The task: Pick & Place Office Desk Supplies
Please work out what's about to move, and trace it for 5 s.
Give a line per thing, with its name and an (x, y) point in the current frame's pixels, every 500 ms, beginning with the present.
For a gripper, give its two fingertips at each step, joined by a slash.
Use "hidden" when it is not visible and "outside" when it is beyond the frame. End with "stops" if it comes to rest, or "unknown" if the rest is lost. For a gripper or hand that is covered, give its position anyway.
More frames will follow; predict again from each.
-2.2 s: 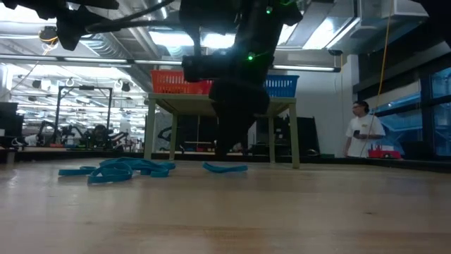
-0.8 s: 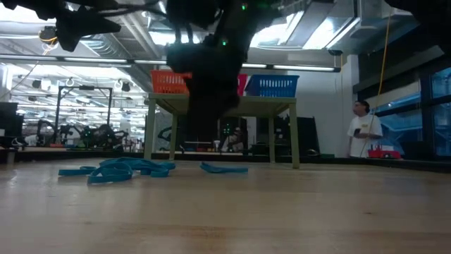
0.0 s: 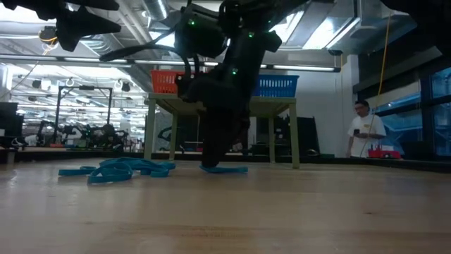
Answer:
blue rubber band: (224, 169) (224, 170) (224, 170) (227, 156) (247, 90) (266, 53) (266, 56) hidden hidden hidden hidden
robot's left gripper: (124, 29)/(123, 10) (124, 29)/(123, 10) (124, 29)/(123, 10) (124, 29)/(123, 10) (124, 31)/(123, 12) (124, 32)/(123, 11) (123, 32)/(123, 11) (123, 32)/(123, 11) (123, 31)/(122, 9) (123, 31)/(122, 9) outside
robot's right gripper: (205, 165)/(211, 165) (201, 171)/(208, 172) (205, 171)/(207, 171) (206, 170)/(206, 170) (238, 92)/(238, 92) (257, 39)/(257, 39) (259, 47)/(259, 47) (252, 66)/(252, 66) (258, 74)/(262, 75) (252, 71)/(262, 74) (231, 21)/(240, 31)

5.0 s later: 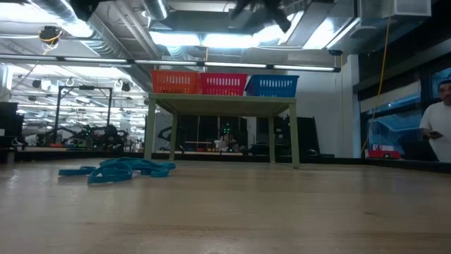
blue rubber band: (121, 163) (121, 163) (121, 163) (121, 163) (121, 163) (125, 159) (148, 139) (171, 119) (206, 81) (249, 30) (268, 56)
robot's left gripper: outside (124, 58)/(118, 45) (122, 126)/(110, 124) (136, 146)/(128, 146) (125, 168)/(119, 169) (124, 168)/(121, 168) (120, 167)/(120, 167) (164, 137)/(164, 137) (218, 69)/(217, 68) (257, 24)/(257, 24) (274, 45)/(274, 45)
robot's right gripper: (231, 21)/(240, 31) outside outside stops

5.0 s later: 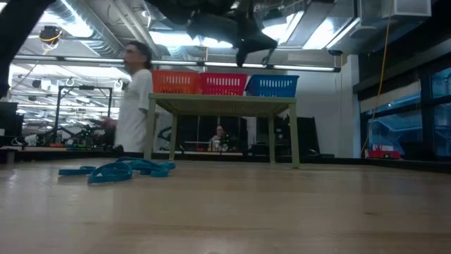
blue rubber band: (268, 56) (270, 72) hidden hidden hidden hidden hidden hidden hidden hidden hidden
robot's left gripper: (274, 45)/(274, 45) (276, 64)/(276, 64) (272, 70)/(275, 61) (227, 18)/(229, 5) outside (161, 38)/(161, 20) (141, 109)/(142, 102) (147, 141)/(147, 140) (158, 160)/(160, 159) (149, 169)/(149, 167) (150, 171)/(150, 169)
robot's right gripper: outside outside outside outside outside outside outside outside outside outside/(360, 17) (353, 62)/(348, 69)

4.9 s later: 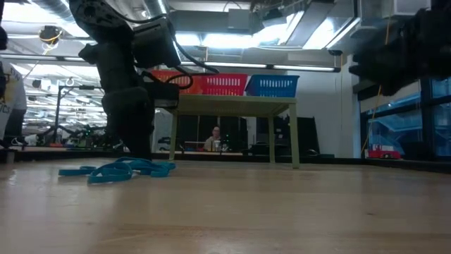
blue rubber band: (148, 166) (148, 166) (151, 166) (155, 166) (195, 120) (244, 42) (254, 48) hidden hidden hidden hidden
robot's left gripper: (150, 171)/(150, 169) (149, 171)/(149, 170) (141, 187)/(141, 187) (142, 188)/(142, 188) (207, 123)/(207, 123) (263, 14)/(263, 14) (258, 28)/(258, 28) (273, 69)/(273, 69) (270, 77)/(271, 76) (270, 75)/(273, 70) outside
robot's right gripper: (352, 60)/(348, 71) (354, 69)/(347, 73) stops

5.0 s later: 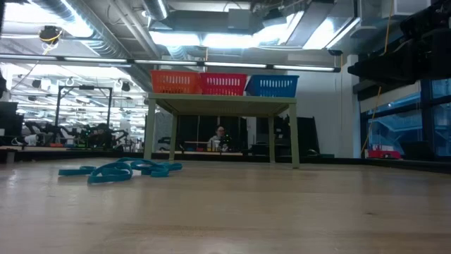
blue rubber band: (80, 171) (80, 171) (80, 171) (80, 171) (80, 171) (80, 171) (80, 171) (86, 170) (152, 115) (218, 61) (272, 27)
blue rubber band: (115, 169) (115, 169) (115, 169) (115, 169) (115, 169) (115, 169) (115, 169) (115, 169) (120, 170) (124, 170) (128, 170)
blue rubber band: (110, 176) (110, 176) (110, 176) (110, 176) (110, 176) (110, 176) (110, 176) (110, 176) (125, 176) (140, 177) (152, 177)
robot's left gripper: outside outside (107, 32)/(97, 18) (76, 99)/(50, 94) (101, 144)/(69, 145) (96, 171)/(62, 174) (99, 171)/(79, 172) (85, 177)/(85, 177) (172, 78)/(172, 78) outside (273, 27)/(273, 27)

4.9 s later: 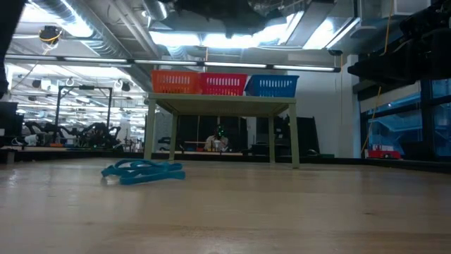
blue rubber band: (271, 17) (273, 69) hidden hidden hidden hidden hidden hidden hidden hidden hidden
robot's left gripper: (268, 18)/(268, 18) (271, 71)/(272, 70) (264, 77)/(268, 73) outside outside (96, 27)/(61, 11) (123, 122)/(88, 119) (139, 157)/(109, 158) (116, 183)/(84, 185) (112, 195)/(84, 199) (92, 199)/(89, 199)

